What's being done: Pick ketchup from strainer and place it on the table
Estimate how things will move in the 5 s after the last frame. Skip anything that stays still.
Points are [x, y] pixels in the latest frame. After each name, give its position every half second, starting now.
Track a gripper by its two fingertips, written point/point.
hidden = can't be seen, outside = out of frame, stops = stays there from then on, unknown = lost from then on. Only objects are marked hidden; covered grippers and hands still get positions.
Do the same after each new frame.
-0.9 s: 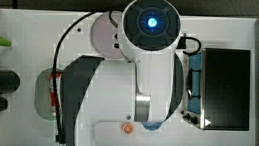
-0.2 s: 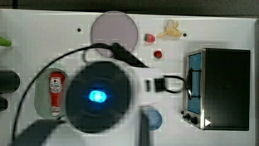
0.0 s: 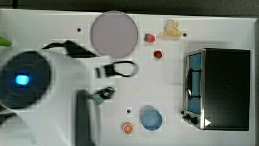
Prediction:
red ketchup bottle: hidden [57, 93] [57, 93] [57, 93] [58, 93] [57, 93] [57, 89] hidden hidden hidden [149, 88]
gripper: [103, 88]/[79, 75] [59, 93]/[36, 90] [46, 89]/[23, 89] [50, 89]/[29, 89] [62, 100]/[44, 98] [61, 97]/[49, 96] [60, 95]/[47, 94] [54, 89]/[38, 86] [89, 66]/[74, 60] [148, 71]/[137, 61] [149, 88]/[140, 80]

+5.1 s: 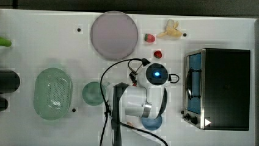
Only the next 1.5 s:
gripper: [146, 88]/[137, 80] [143, 90]/[129, 81] [148, 80]/[132, 70] [157, 72]/[137, 52]

